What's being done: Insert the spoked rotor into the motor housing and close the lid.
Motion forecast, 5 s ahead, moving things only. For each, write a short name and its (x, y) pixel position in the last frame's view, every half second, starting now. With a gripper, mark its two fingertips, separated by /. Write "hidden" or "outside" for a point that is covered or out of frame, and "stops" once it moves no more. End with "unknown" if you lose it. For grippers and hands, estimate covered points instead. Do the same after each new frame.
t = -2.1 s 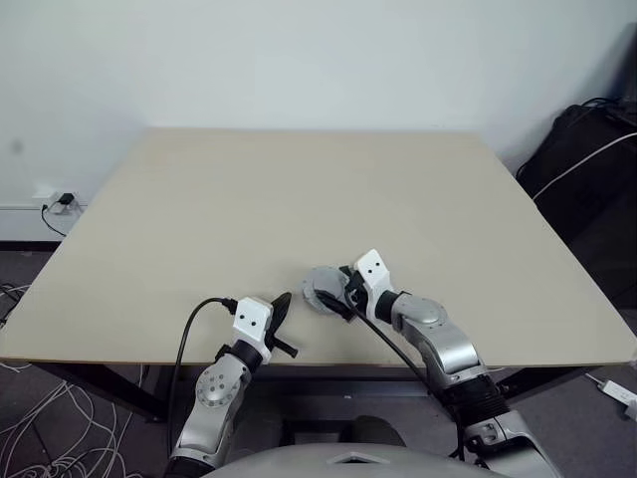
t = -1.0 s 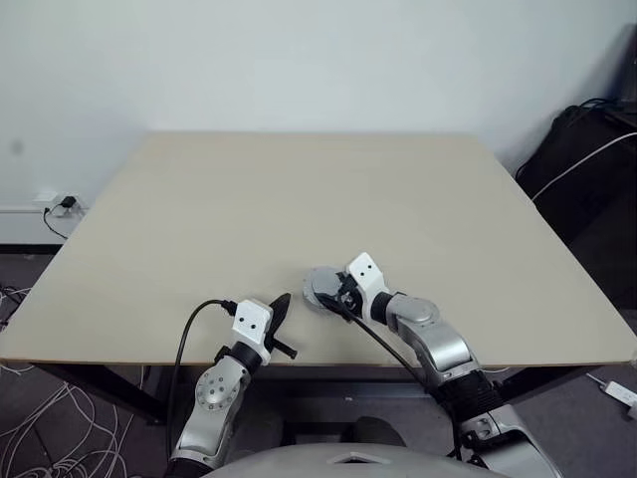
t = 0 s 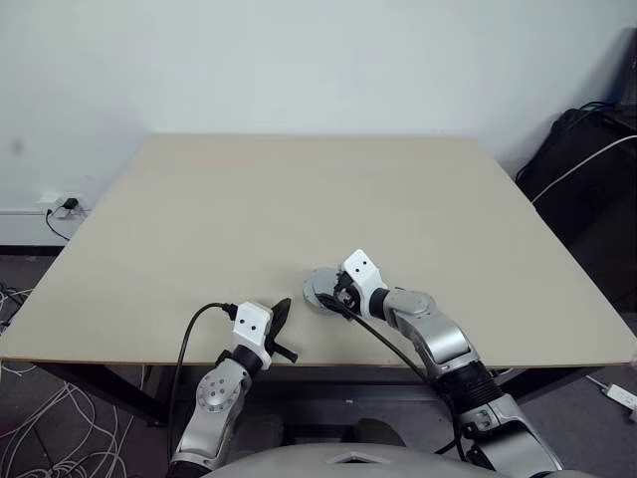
left gripper: (291, 299)/(285, 309) (291, 300)/(285, 310) (291, 301)/(285, 311) (285, 266)/(280, 278) (302, 261)/(296, 276) (319, 272)/(311, 287) (332, 280)/(323, 296) (333, 280)/(323, 296) (333, 279)/(323, 296) (329, 279)/(320, 295) (321, 278)/(313, 294)
right gripper: (317, 294)/(337, 274) (317, 295)/(337, 274) (317, 294)/(338, 273) (320, 295)/(339, 274) (320, 296)/(340, 275) (320, 297)/(341, 277) (324, 303)/(346, 284) (347, 299)/(361, 286) (350, 281)/(351, 275) (333, 293)/(334, 287) (326, 290)/(326, 284)

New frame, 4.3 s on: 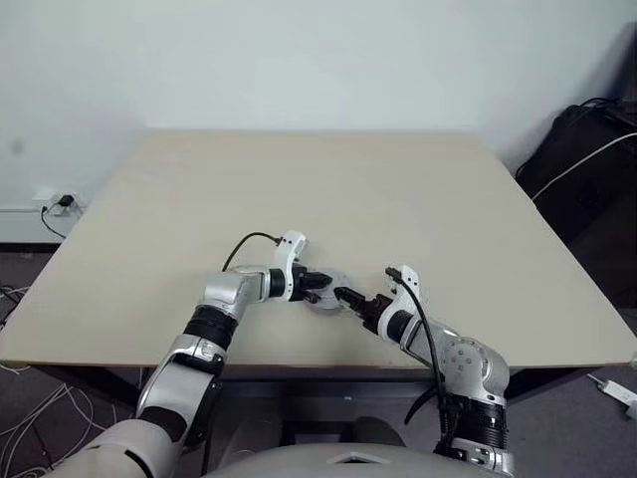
grey round motor housing with lid: (327, 291) (323, 289) (318, 288) (312, 287) (312, 287) (315, 287) (314, 276) (313, 263) (302, 266) (295, 272) (295, 275)
left gripper: (332, 279)/(322, 296) (325, 278)/(316, 295) (317, 277)/(309, 294) (308, 275)/(302, 292) (307, 276)/(301, 292) (291, 252)/(284, 266) (290, 251)/(285, 265) (295, 260)/(293, 274) (295, 262)/(294, 280) (292, 263)/(290, 283) (291, 265)/(289, 284)
right gripper: (335, 294)/(336, 288) (329, 291)/(329, 285) (322, 288)/(322, 283) (317, 289)/(317, 284) (319, 292)/(318, 287) (325, 294)/(324, 289) (327, 287)/(325, 278) (327, 277)/(325, 265) (320, 281)/(315, 268) (315, 288)/(308, 274) (315, 292)/(332, 286)

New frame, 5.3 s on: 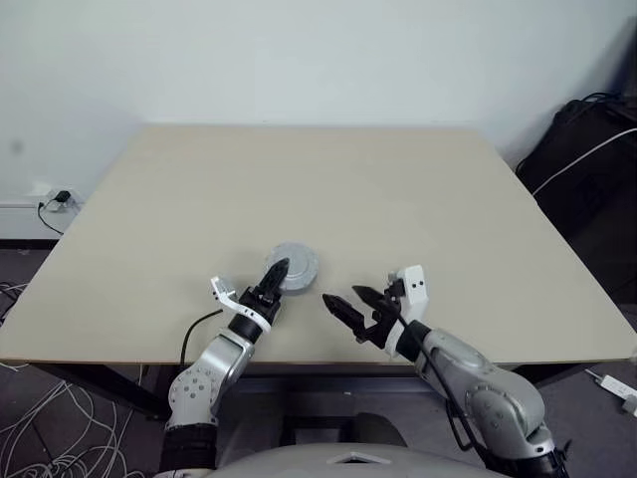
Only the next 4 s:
grey round motor housing with lid: (292, 268) (285, 247) (279, 237) (274, 246) (271, 252) stops
left gripper: (289, 258)/(286, 278) (283, 236)/(281, 254) (279, 223)/(276, 240) (272, 233)/(274, 248) (249, 283)/(277, 275) (233, 281)/(271, 285) (225, 277)/(265, 280) (224, 276)/(264, 278) (233, 279)/(271, 280)
right gripper: (322, 294)/(352, 287) (335, 303)/(369, 287) (342, 311)/(377, 290) (340, 316)/(374, 294) (338, 315)/(373, 296) (359, 304)/(397, 293) (370, 294)/(410, 287) stops

